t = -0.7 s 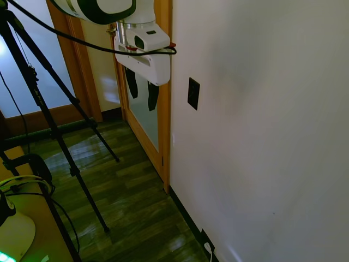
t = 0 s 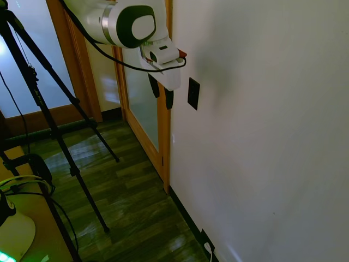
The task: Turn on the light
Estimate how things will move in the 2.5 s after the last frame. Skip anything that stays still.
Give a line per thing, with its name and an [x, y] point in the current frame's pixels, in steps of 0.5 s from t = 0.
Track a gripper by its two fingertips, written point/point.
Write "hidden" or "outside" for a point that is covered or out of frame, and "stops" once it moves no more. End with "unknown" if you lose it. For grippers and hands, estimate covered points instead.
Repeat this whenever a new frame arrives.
robot gripper: [157, 98]/[169, 109] [175, 98]/[186, 109] [182, 96]/[192, 107] [186, 97]/[195, 106] [189, 98]/[196, 106] [189, 95]/[196, 103]

